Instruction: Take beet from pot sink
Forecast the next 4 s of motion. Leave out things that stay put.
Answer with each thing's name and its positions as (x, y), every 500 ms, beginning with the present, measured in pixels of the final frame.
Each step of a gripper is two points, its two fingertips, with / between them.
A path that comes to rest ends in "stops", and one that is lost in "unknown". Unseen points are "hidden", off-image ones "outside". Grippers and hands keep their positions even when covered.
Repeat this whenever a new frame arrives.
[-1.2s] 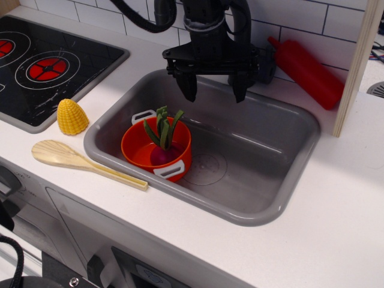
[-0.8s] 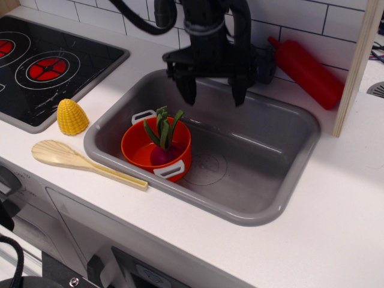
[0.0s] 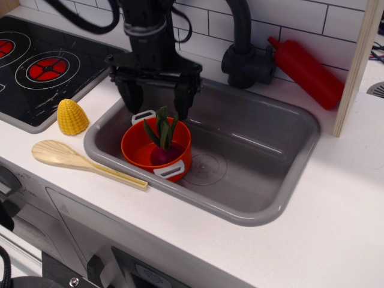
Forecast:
purple beet with green leaves: (165, 143) (165, 143) (166, 142) (164, 128) (188, 127) (218, 131) (238, 142) (242, 163) (244, 176)
black robot gripper: (135, 113)/(182, 119) (140, 128)/(184, 136) (154, 128)/(176, 132) (153, 111)/(163, 112) (175, 110)/(186, 111) (206, 115)/(218, 115) (225, 124)/(242, 124) (225, 140)/(257, 140) (225, 150)/(266, 150)

